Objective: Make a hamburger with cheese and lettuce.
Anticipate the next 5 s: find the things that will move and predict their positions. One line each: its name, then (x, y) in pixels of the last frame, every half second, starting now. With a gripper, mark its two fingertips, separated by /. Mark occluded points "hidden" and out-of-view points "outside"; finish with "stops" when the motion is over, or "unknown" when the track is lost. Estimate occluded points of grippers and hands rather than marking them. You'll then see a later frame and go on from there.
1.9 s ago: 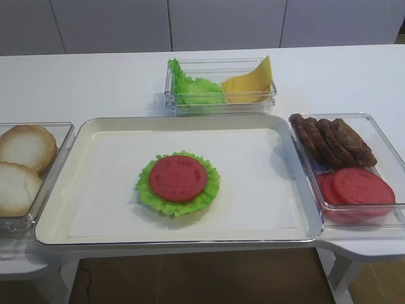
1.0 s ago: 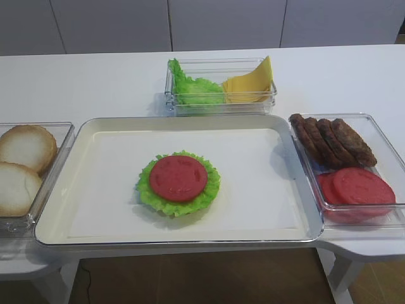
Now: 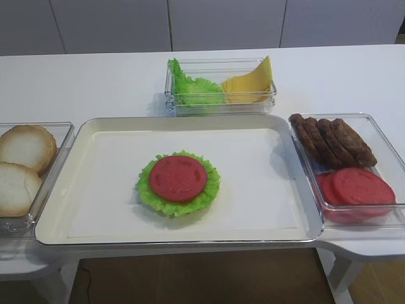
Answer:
robot's right gripper: outside outside outside outside (392, 32)/outside (348, 70)/(385, 71) (289, 94)/(323, 87) (283, 108)/(315, 100) (279, 119)/(311, 109) (277, 133)/(306, 123) (279, 133)/(305, 122)

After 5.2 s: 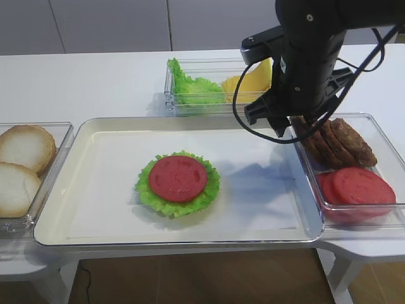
brown meat patty: (306, 139) (308, 138) (309, 138) (309, 135) (309, 125) (308, 111) (285, 111) (225, 130) (201, 139) (200, 147) (195, 151)
robot's right gripper: (279, 132)/(305, 122) (288, 128)/(298, 125) (291, 126)/(298, 123) (294, 111)/(302, 108) (296, 101)/(304, 99) (302, 80)/(312, 78) (277, 84)/(286, 82) (206, 115)/(214, 112) (178, 122)/(185, 118) (180, 129)/(188, 124) (177, 134)/(184, 130)

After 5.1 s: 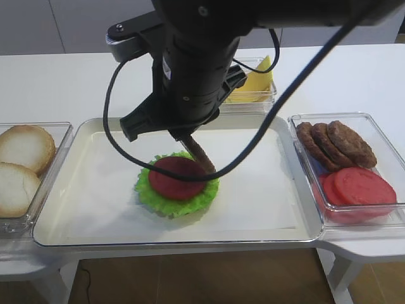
brown meat patty: (194, 151) (190, 157) (184, 165) (177, 173) (175, 176) stops
robot's right gripper: (176, 134)/(184, 130) (170, 140)/(178, 136) (147, 151)/(183, 137) (172, 147)/(205, 132) (265, 104)/(297, 101) (378, 102)/outside outside outside stops

